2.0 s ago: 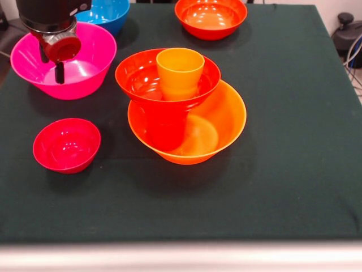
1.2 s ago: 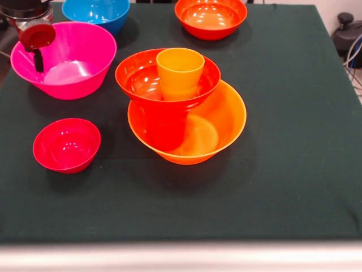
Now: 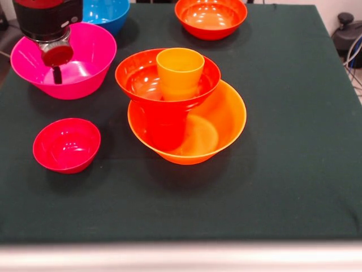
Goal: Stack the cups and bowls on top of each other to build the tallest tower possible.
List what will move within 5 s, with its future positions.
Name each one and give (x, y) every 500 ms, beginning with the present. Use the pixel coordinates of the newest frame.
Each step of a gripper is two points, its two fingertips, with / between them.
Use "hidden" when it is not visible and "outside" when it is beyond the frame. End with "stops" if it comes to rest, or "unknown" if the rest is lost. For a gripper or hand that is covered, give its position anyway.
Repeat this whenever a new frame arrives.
large pink bowl: (64, 60) (64, 60) (64, 60) (64, 60) (64, 60) (64, 60) (64, 60) (64, 60) (63, 60) (57, 59) (57, 59)
robot gripper: (58, 86)/(48, 63) (61, 87)/(50, 65) (64, 86)/(53, 65) (68, 85)/(56, 63) (69, 82)/(57, 61) (63, 82)/(51, 60) (60, 92)/(48, 69) (69, 99)/(57, 77) (73, 105)/(62, 83) (67, 97)/(63, 88) (67, 96)/(63, 88)

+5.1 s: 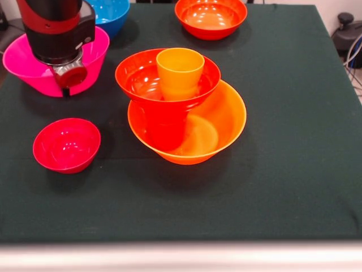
large pink bowl: (57, 59) (50, 56) (49, 53) (45, 54) (48, 45) (36, 26) (37, 14) (39, 17) (27, 24) (27, 26) (34, 28)
robot gripper: (67, 96)/(63, 88) (71, 82)/(67, 74) (71, 78)/(67, 70) (72, 77)/(68, 69) (77, 69)/(73, 61) (70, 49)/(66, 42) (72, 34)/(68, 27) (76, 44)/(71, 35) (61, 56)/(56, 46) (59, 59)/(55, 49) (70, 61)/(66, 50)

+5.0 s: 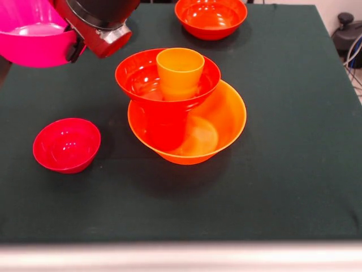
large pink bowl: (34, 28) (33, 25) (35, 19) (59, 26) (100, 27) (124, 24) (136, 26) (151, 29) (157, 30) (158, 31) (163, 30)
robot gripper: (70, 61)/(66, 50) (70, 58)/(66, 47) (71, 52)/(67, 41) (101, 60)/(96, 46) (145, 59)/(141, 43) (170, 57)/(166, 39) (182, 59)/(177, 40) (197, 65)/(192, 44) (203, 66)/(198, 46) (203, 66)/(197, 46) (207, 65)/(202, 46)

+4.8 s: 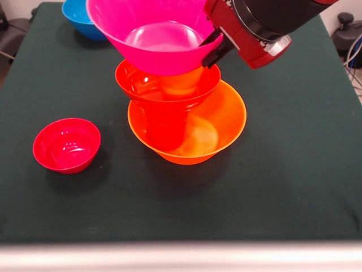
large pink bowl: (160, 30) (170, 28) (176, 29) (176, 30) (180, 30) (183, 28) (181, 24) (178, 23) (182, 23) (209, 26) (216, 28)
red-orange bowl: (168, 80) (168, 80) (168, 80) (168, 80) (168, 80) (168, 80) (168, 80) (168, 80) (170, 81) (182, 81) (184, 81)
yellow cup: (180, 74) (180, 74) (180, 74) (180, 74) (180, 74) (180, 74) (180, 74) (180, 74) (182, 74) (195, 71) (198, 71)
robot gripper: (204, 66)/(199, 46) (215, 63)/(208, 46) (219, 65)/(212, 49) (219, 65)/(211, 50) (221, 66)/(213, 51) (223, 64)/(214, 49) (218, 61)/(210, 46) (214, 59)/(206, 44) (213, 60)/(205, 40) (218, 66)/(209, 24) (219, 68)/(209, 21)

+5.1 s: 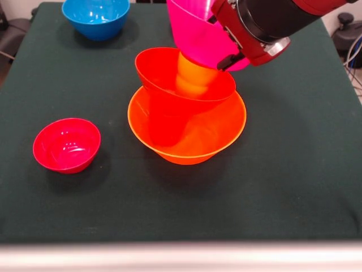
large pink bowl: (216, 28) (158, 29) (156, 33) (163, 25) (172, 24) (186, 34) (174, 39) (111, 69) (105, 88) stops
red-orange bowl: (184, 81) (197, 86) (199, 88) (199, 88) (198, 88) (197, 88) (196, 86) (191, 81) (199, 88) stops
yellow cup: (198, 71) (222, 78) (227, 78) (227, 78) (228, 80) (231, 85) (230, 75) (185, 89) (210, 82) (217, 88) (217, 88)
small crimson bowl: (67, 146) (67, 146) (67, 146) (67, 146) (67, 146) (67, 146) (67, 146) (67, 146) (44, 160) (33, 174) (29, 172)
robot gripper: (219, 68)/(209, 22) (213, 59)/(202, 48) (211, 59)/(201, 48) (208, 58)/(201, 45) (199, 59)/(190, 38) (186, 63)/(165, 31) (165, 73)/(142, 40) (104, 122)/(81, 93) (86, 152)/(64, 124) (96, 157)/(73, 131) (84, 162)/(61, 136)

